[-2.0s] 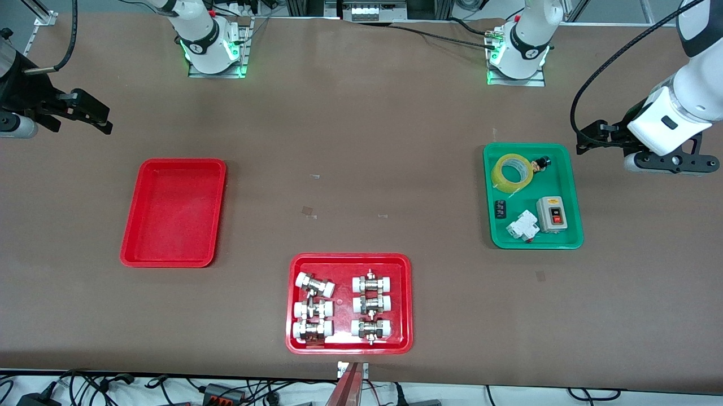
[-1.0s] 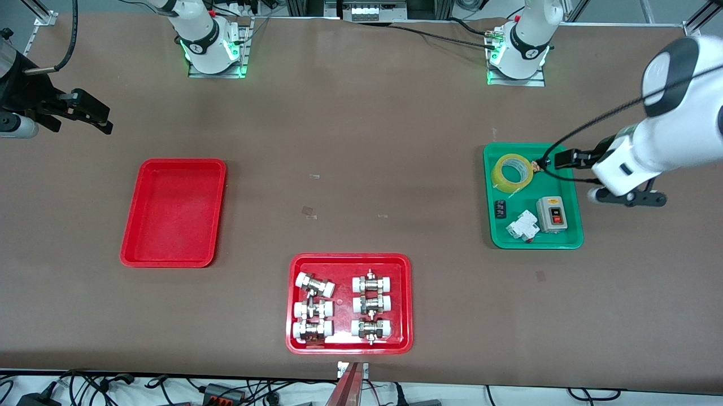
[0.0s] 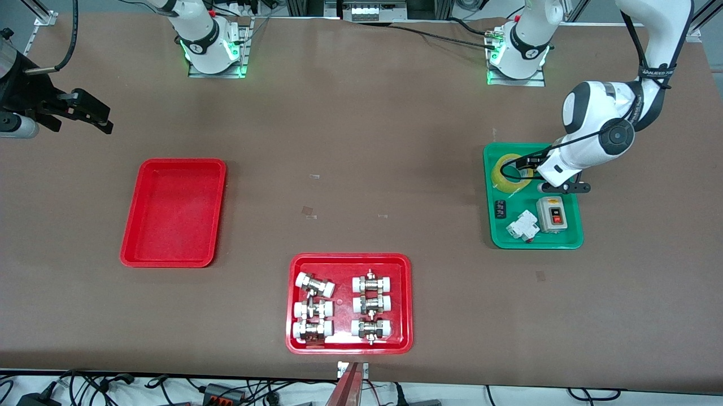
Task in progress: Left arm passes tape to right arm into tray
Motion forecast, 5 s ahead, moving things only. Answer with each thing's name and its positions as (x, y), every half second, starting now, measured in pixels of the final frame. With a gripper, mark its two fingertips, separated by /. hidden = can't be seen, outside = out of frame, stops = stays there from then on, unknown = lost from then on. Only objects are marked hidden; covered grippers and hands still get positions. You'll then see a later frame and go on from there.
yellow tape roll: (512, 173) (512, 173) (515, 168) (518, 164) (483, 161) (428, 166) (347, 191) (302, 211) (296, 217) stops
robot's left gripper: (519, 168)/(548, 168) (515, 169)/(540, 168) (521, 169)/(529, 169) (526, 165)/(533, 165) (536, 150)/(544, 150) (438, 164)/(446, 162) (349, 183)/(354, 178) (303, 198)/(305, 191) (296, 202)/(297, 195) (292, 205)/(293, 198) (290, 204)/(291, 197)
robot's right gripper: (61, 127)/(108, 130) (61, 127)/(109, 130) (61, 127)/(109, 130) (62, 128)/(109, 130) (62, 128)/(110, 130) (86, 142)/(131, 140) (144, 160)/(173, 152) (183, 186)/(198, 175) (209, 213)/(218, 200) (246, 226)/(259, 213) (270, 230)/(287, 217)

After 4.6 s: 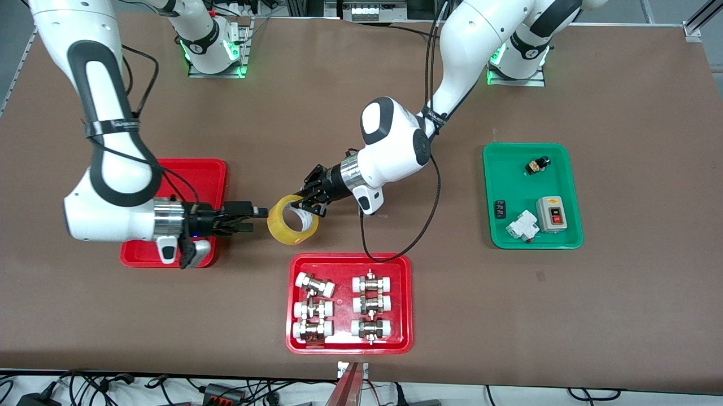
yellow tape roll: (293, 220) (292, 220) (292, 220) (284, 219) (257, 218) (222, 213) (190, 204) (180, 204) (176, 212) stops
robot's left gripper: (292, 206)/(293, 199) (290, 203)/(291, 196) (290, 204)/(291, 197) (293, 215)/(294, 198) (336, 237)/(347, 206) (407, 216)/(436, 196) (510, 188)/(550, 182) (526, 175)/(568, 174) (562, 172)/(607, 170) (559, 183)/(604, 186) (558, 182)/(603, 184)
robot's right gripper: (253, 227)/(267, 214) (272, 229)/(289, 217) (276, 230)/(286, 223) (275, 232)/(285, 225) (268, 236)/(278, 229) (203, 226)/(211, 220) (173, 216)/(178, 209) (172, 214)/(177, 206) (161, 228)/(176, 209) (143, 237)/(164, 213) (115, 206)/(150, 188)

